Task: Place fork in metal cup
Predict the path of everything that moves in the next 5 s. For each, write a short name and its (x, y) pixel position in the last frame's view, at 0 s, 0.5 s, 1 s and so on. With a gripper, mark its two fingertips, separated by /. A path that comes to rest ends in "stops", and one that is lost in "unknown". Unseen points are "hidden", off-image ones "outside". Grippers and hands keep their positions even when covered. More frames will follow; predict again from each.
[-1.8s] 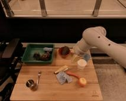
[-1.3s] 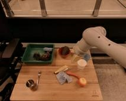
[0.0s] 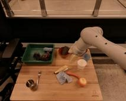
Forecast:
robot's right gripper: (71, 63)/(70, 52) (61, 64)/(59, 53) (54, 68)/(51, 57) (51, 71)/(48, 61) (47, 74)/(44, 63) (47, 74)/(44, 63) (46, 75)/(43, 65) (42, 75)/(40, 66) (41, 76)/(39, 67) (40, 77)/(38, 68) (40, 77)/(38, 68)

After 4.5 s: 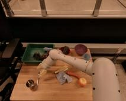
silver fork: (39, 79) (39, 79) (38, 79) (38, 80) (37, 81) (34, 83) (32, 80) (32, 76) (34, 71) (29, 69) (23, 66)
metal cup: (31, 85) (31, 85) (31, 85) (31, 85) (31, 85) (29, 85) (26, 84) (24, 83) stops
robot's right gripper: (40, 77)/(38, 68) (40, 77)/(38, 68) (39, 78)/(37, 69) (39, 78)/(37, 69) (38, 76)/(37, 72) (37, 75)/(36, 74) (35, 72)/(34, 72) (36, 68)/(36, 67) (38, 63)/(38, 62) (31, 61)/(31, 60) (26, 58)/(25, 58)

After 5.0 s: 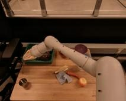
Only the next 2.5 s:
silver fork: (23, 66) (22, 70) (23, 73) (24, 76) (25, 78) (26, 79)
robot's right gripper: (26, 58)/(25, 58) (25, 62)/(24, 61) (24, 65)/(24, 64) (25, 68)/(25, 66) (28, 75)/(26, 65) (28, 77)/(25, 64)

